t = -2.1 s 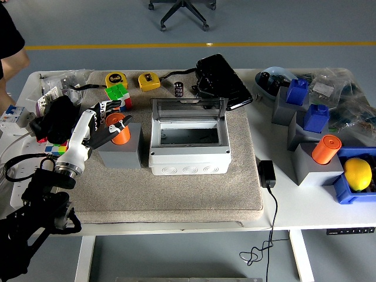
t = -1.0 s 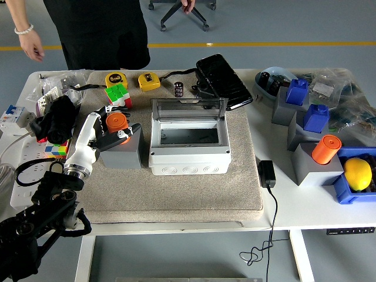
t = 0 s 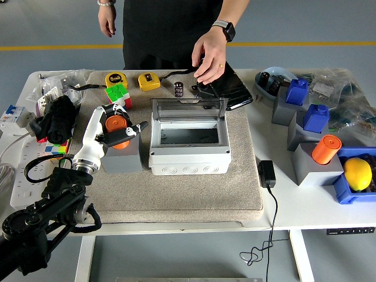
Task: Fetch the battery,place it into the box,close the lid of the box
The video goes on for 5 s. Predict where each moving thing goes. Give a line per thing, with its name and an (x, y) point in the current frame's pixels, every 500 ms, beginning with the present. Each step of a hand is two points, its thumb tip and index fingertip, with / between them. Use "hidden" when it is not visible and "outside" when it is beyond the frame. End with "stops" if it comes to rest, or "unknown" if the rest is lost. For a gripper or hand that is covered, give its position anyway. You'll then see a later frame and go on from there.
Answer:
orange cylindrical battery: (118, 132) (120, 121) (155, 125) (194, 132) (209, 128) (205, 128) (197, 134) (192, 139) (193, 141) (196, 140) (199, 140)
white and black robot hand: (147, 123)/(129, 119) (150, 109)/(132, 108) (193, 131)/(175, 116) (228, 151)/(216, 122) (241, 149)/(231, 120) (237, 149)/(226, 120) (232, 153)/(220, 122) (229, 153)/(217, 122) (236, 150)/(223, 125) (233, 130)/(220, 109) (223, 98)/(209, 77)
human hand with bead bracelet on the left: (113, 33)/(110, 36) (108, 48)/(106, 52) (108, 58)/(106, 63) stops
human hand with watch on the right: (194, 65)/(196, 76) (182, 91)/(193, 107) (184, 95)/(192, 110) (185, 97)/(190, 110) (183, 98)/(189, 109) (182, 98)/(189, 109) (182, 99)/(189, 109) (182, 99)/(189, 110) (182, 99)/(189, 110) (182, 99)/(189, 112) (182, 99)/(189, 115)

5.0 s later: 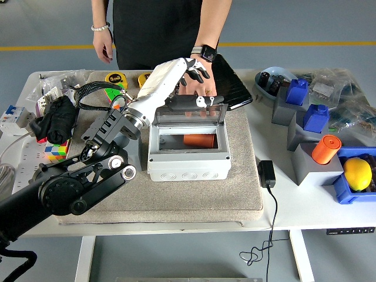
white plastic box: (189, 148) (189, 148) (196, 155) (197, 156) (198, 158) (198, 159) (196, 153) (190, 147) stops
transparent hinged box lid: (189, 114) (189, 114) (191, 121) (191, 122) (192, 126) (196, 133) (194, 141) (188, 136) (187, 137) (188, 134) (188, 133)
white and black robot hand: (223, 98)/(209, 77) (200, 116)/(184, 99) (211, 131)/(196, 115) (216, 130)/(201, 115) (222, 130)/(207, 116) (227, 139)/(212, 124) (226, 148)/(211, 135) (202, 110)/(189, 100) (130, 56)/(120, 51) (102, 55)/(91, 48) (88, 56)/(75, 48)
human hand with bead bracelet on the left: (111, 58)/(109, 63) (111, 58)/(109, 63) (111, 59)/(109, 64) (116, 56)/(113, 62) (130, 50)/(127, 60) (153, 82)/(141, 105) (170, 109)/(148, 130) (167, 100)/(148, 119) (156, 113)/(147, 132) (156, 113)/(147, 131) (159, 110)/(148, 129)
human hand with watch on the right: (182, 99)/(189, 115) (183, 98)/(188, 114) (183, 100)/(190, 116) (185, 100)/(191, 117) (190, 105)/(198, 119) (197, 108)/(206, 120) (196, 115)/(207, 118) (203, 106)/(213, 119) (219, 114)/(227, 133) (217, 113)/(226, 128) (219, 113)/(226, 127)

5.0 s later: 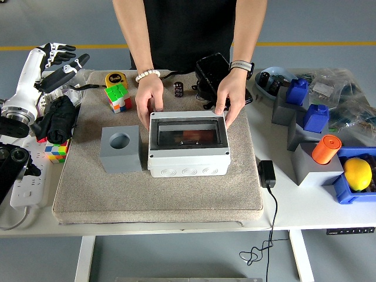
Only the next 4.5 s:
white and black robot hand: (88, 56)/(75, 48) (83, 56)/(70, 48) (80, 56)/(66, 48) (76, 54)/(62, 46) (75, 54)/(61, 46) (78, 57)/(64, 49) (85, 64)/(72, 56) (79, 66)/(67, 59) (72, 63)/(60, 57) (68, 61)/(56, 56)
human hand with bead bracelet on the left: (159, 110)/(148, 129) (119, 28)/(128, 42) (5, 22)/(1, 21) outside outside outside outside outside outside outside
human hand with watch on the right: (219, 113)/(226, 127) (216, 78)/(227, 89) outside outside outside outside outside outside outside outside

